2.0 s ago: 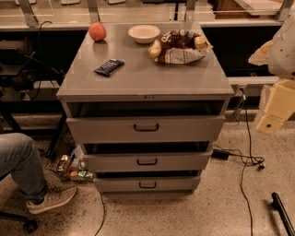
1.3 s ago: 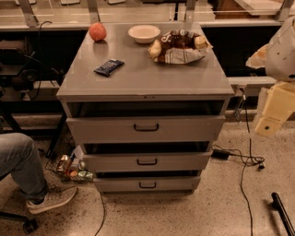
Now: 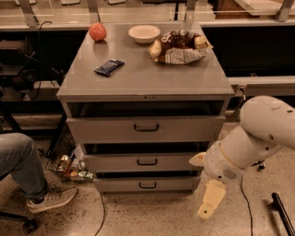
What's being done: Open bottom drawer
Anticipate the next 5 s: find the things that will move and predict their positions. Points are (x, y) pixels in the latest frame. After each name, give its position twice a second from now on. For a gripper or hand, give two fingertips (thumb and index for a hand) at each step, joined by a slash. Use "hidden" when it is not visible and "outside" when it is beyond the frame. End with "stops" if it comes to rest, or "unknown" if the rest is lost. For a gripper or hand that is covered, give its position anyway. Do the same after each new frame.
robot gripper with yellow fingers: (190, 161)/(202, 217) (185, 186)/(196, 231) (180, 196)/(188, 234) (175, 195)/(180, 234) (172, 186)/(175, 226) (170, 180)/(171, 222) (171, 182)/(172, 224) (173, 184)/(178, 224) (177, 185)/(182, 225) (173, 184)/(181, 222) (169, 180)/(179, 218)

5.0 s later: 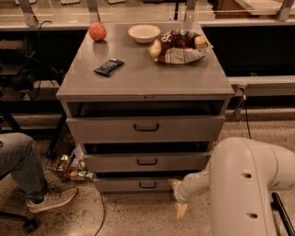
robot gripper with yellow fingers: (169, 180)/(179, 218) (166, 175)/(175, 211) (165, 172)/(172, 207) (164, 173)/(169, 203) (163, 174)/(165, 199) (163, 175)/(165, 192) (164, 179)/(165, 192) (164, 179)/(165, 193) (164, 180)/(165, 194) (164, 182)/(165, 195) (165, 183)/(165, 196)
human hand: outside outside (2, 98)/(10, 100) (6, 106)/(14, 109) outside outside outside outside outside outside outside

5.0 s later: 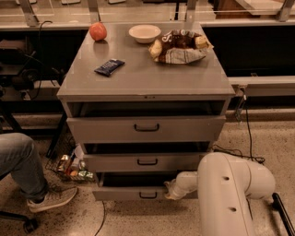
grey drawer with black handle: (147, 187) (147, 188) (147, 188) (147, 188) (147, 189) (147, 189) (147, 189) (147, 191) (147, 194) (147, 195) (148, 196)
robot gripper with yellow fingers: (165, 183)/(165, 196) (165, 184)/(165, 198) (165, 185)/(166, 198) (165, 185)/(168, 203) (166, 183)/(172, 217) (166, 182)/(173, 218) (167, 185)/(171, 218) (168, 190)/(171, 214) (169, 195)/(170, 210) (169, 198)/(171, 212) (171, 200)/(172, 215)

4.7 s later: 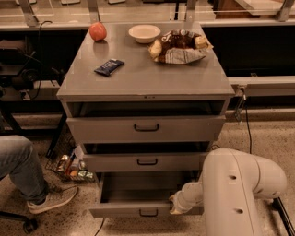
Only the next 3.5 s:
grey drawer with black handle: (147, 195) (148, 197) (148, 201) (148, 202) (148, 206) stops
robot gripper with yellow fingers: (170, 198)/(171, 212) (171, 201)/(172, 216) (174, 209)/(174, 224) (174, 212)/(175, 227) (175, 217)/(176, 232) (175, 217)/(176, 232) (175, 216)/(177, 234) (175, 216)/(178, 234)

